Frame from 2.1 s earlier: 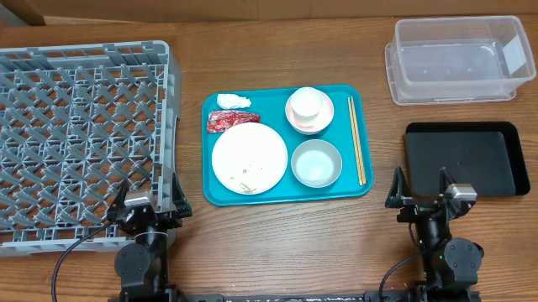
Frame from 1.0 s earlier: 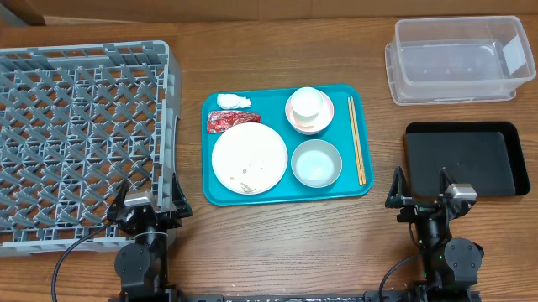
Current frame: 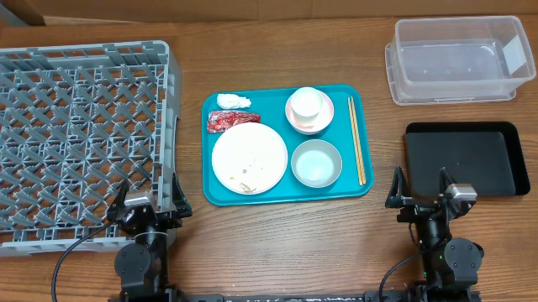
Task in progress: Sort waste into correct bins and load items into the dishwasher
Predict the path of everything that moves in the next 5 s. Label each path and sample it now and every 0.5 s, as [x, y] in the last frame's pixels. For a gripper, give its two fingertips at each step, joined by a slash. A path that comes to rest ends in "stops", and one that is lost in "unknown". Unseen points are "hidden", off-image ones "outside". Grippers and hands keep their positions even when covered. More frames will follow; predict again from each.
robot's left gripper: [128, 183]/[173, 175] [128, 183]/[173, 175] [128, 183]/[173, 175] [128, 183]/[173, 175] [128, 183]/[173, 175] [128, 183]/[173, 175] [144, 179]/[185, 175] [205, 190]/[217, 188] [234, 214]/[240, 216] [233, 211]/[243, 222] [225, 198]/[240, 224]

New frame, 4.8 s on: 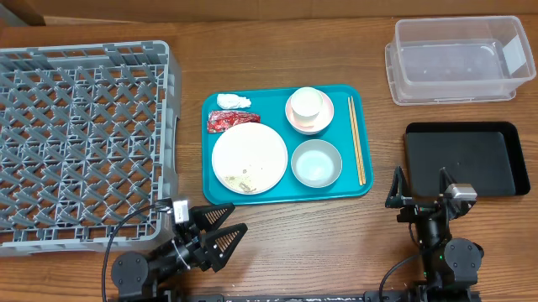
robot's left gripper: [232, 205]/[243, 224] [214, 174]/[235, 197] [248, 126]/[292, 147] [273, 78]/[319, 102] [274, 93]/[313, 107] [289, 93]/[308, 98] [331, 95]/[347, 104] [324, 105]/[334, 111] [316, 107]/[327, 113] [314, 113]/[324, 118] [316, 120]/[317, 120]

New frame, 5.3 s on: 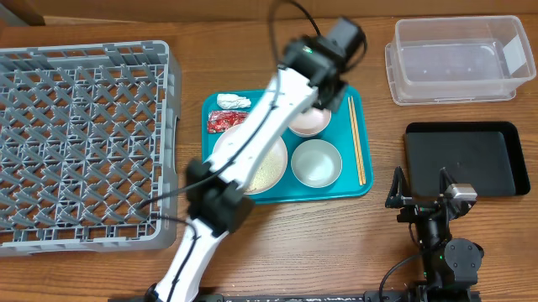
white cup: hidden hidden hidden [102, 83] [109, 85] [105, 84] [93, 82] [81, 86] [69, 91] [65, 98] [73, 107]
robot's left gripper: [315, 94]/[316, 94] [191, 58]/[191, 58] [114, 71]/[114, 71] [95, 76]/[95, 75] [103, 81]/[103, 81] [98, 79]/[98, 79] [92, 77]/[92, 77] [95, 82]/[96, 81] [89, 104]/[90, 100] [69, 102]/[71, 95] [39, 68]/[47, 58]

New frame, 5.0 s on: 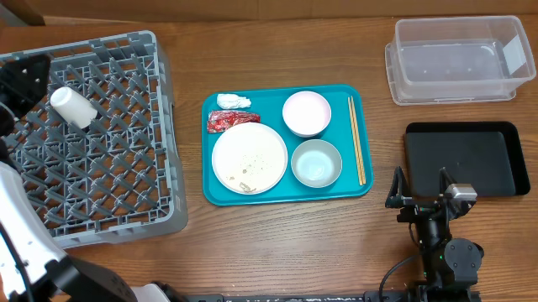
robot's left gripper: [39, 68]/[47, 58] [27, 76]/[27, 76] [39, 94]/[39, 94] [53, 94]/[54, 94] [59, 99]/[59, 99] [56, 98]/[64, 93] [106, 127]/[132, 107] [155, 136]/[173, 127] [157, 149]/[176, 141] [167, 151]/[168, 150] [165, 163]/[167, 163]

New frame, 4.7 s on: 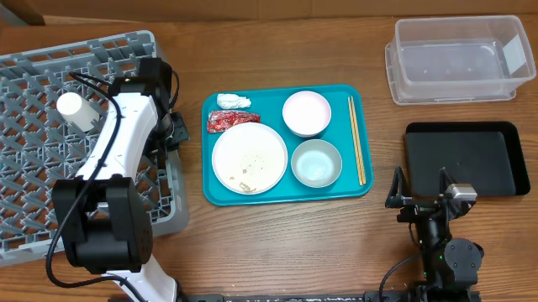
white cup: [78, 112] [82, 115] [85, 119] [83, 120] [84, 120] [85, 120] [85, 120] hidden hidden [85, 120] [85, 120]
robot's left gripper: [167, 152]/[168, 152] [164, 170]/[166, 170] [160, 182]/[166, 180] [163, 176]/[167, 175] [162, 180]/[166, 179] [159, 184]/[168, 181] [147, 186]/[175, 179] [151, 148]/[183, 135] [194, 142]/[240, 127] [278, 159]/[311, 158] [314, 163]/[338, 167]

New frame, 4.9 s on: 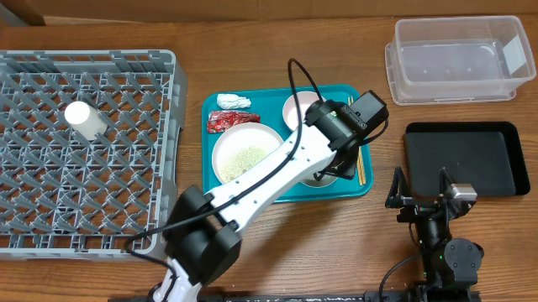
pale grey bowl: [316, 164] [316, 164] [316, 164] hidden hidden hidden [136, 113] [113, 133] [89, 150] [82, 141] [78, 144]
robot's left gripper: [311, 162]/[338, 167] [321, 165]/[343, 169] [331, 174]/[349, 178] [329, 178]/[336, 179] [324, 162]/[324, 162] [280, 100]/[280, 100] [165, 95]/[165, 95] [99, 119]/[99, 119] [81, 135]/[81, 135] [77, 131]/[77, 131] [82, 136]/[82, 136]

